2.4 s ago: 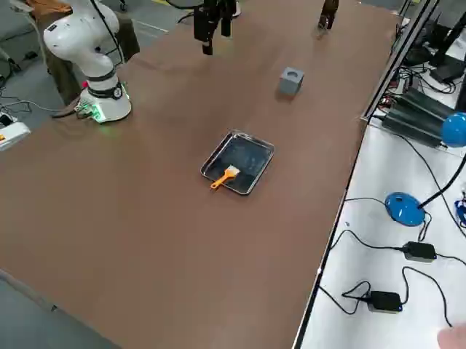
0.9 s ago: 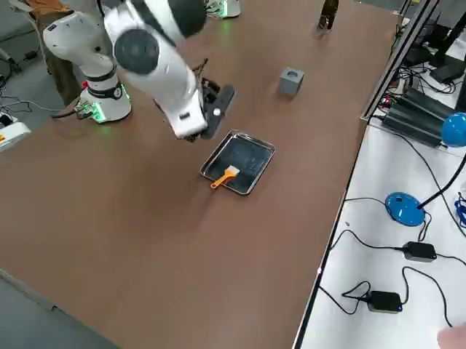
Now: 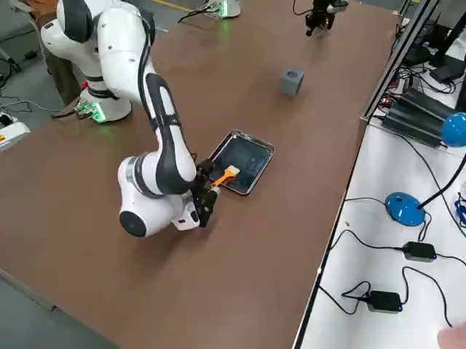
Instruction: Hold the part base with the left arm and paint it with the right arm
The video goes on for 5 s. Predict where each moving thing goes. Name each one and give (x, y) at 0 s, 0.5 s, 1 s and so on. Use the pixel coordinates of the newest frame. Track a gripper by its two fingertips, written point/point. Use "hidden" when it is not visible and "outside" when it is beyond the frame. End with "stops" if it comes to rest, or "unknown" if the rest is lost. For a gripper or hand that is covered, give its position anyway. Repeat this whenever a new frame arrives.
orange paintbrush: (226, 177) (226, 177) (226, 177) (226, 177) (226, 176) (226, 176) (229, 169) (232, 164) (236, 162) (240, 159) (245, 152)
robot's left gripper: (308, 34)/(308, 34) (301, 48)/(301, 48) (298, 54)/(298, 54) (296, 61)/(296, 61) (296, 65)/(296, 65) stops
robot's right gripper: (209, 188)/(216, 166) (212, 194)/(217, 173) (213, 193)/(218, 176) (217, 188)/(219, 176) (217, 186)/(219, 178) (218, 182)/(218, 181) (219, 177)/(219, 176) (226, 167)/(227, 166) (236, 164)/(237, 163) (244, 149)/(245, 148) (249, 146)/(249, 145)

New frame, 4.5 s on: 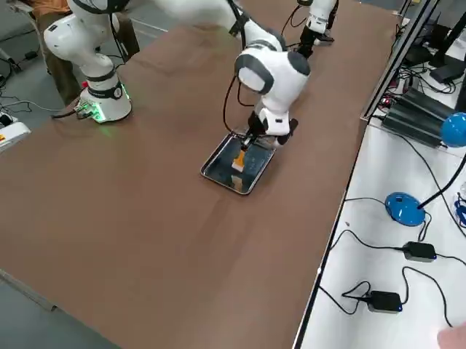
orange paintbrush: (240, 159) (245, 152) (251, 144) (252, 135) (248, 145) (244, 156) (240, 167) hidden hidden hidden hidden
robot's right gripper: (244, 149)/(245, 148) (249, 146)/(249, 145) (256, 132)/(257, 131) (256, 124)/(256, 124) (247, 144)/(248, 143) (237, 161)/(237, 160) (243, 157)/(244, 156) (266, 130)/(266, 129) (294, 111)/(294, 110) (299, 112)/(298, 111) (297, 113)/(296, 113)

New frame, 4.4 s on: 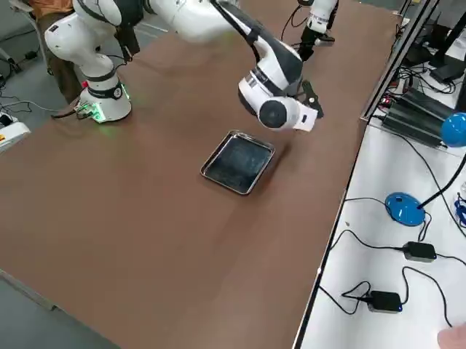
robot's right gripper: (298, 111)/(297, 110) (298, 115)/(297, 114) (297, 103)/(296, 103) (291, 101)/(290, 100) (281, 103)/(280, 103) (274, 100)/(273, 100) (270, 96)/(269, 96) (270, 95)/(269, 95) (278, 92)/(277, 92) (287, 96)/(286, 95) (294, 96)/(293, 96)

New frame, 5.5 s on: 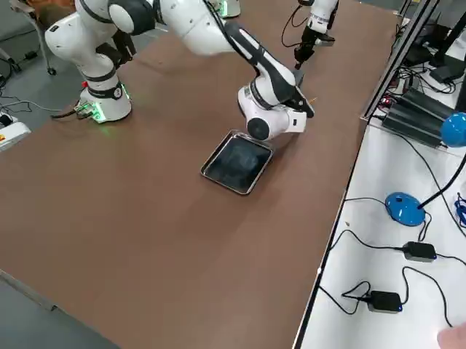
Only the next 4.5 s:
orange paintbrush: (309, 102) (271, 129) (234, 156) (227, 168) (228, 176) stops
robot's left gripper: (297, 67)/(297, 67) (297, 67)/(298, 67) (302, 63)/(302, 63) (325, 14)/(327, 14) outside outside outside outside outside outside
robot's right gripper: (301, 109)/(301, 108) (264, 127)/(264, 126) (229, 155)/(229, 154) (215, 173)/(215, 172) (221, 178)/(221, 176) (220, 186)/(221, 182) (214, 201)/(219, 181) (227, 197)/(232, 169) (243, 140)/(257, 118) (234, 97)/(250, 79)

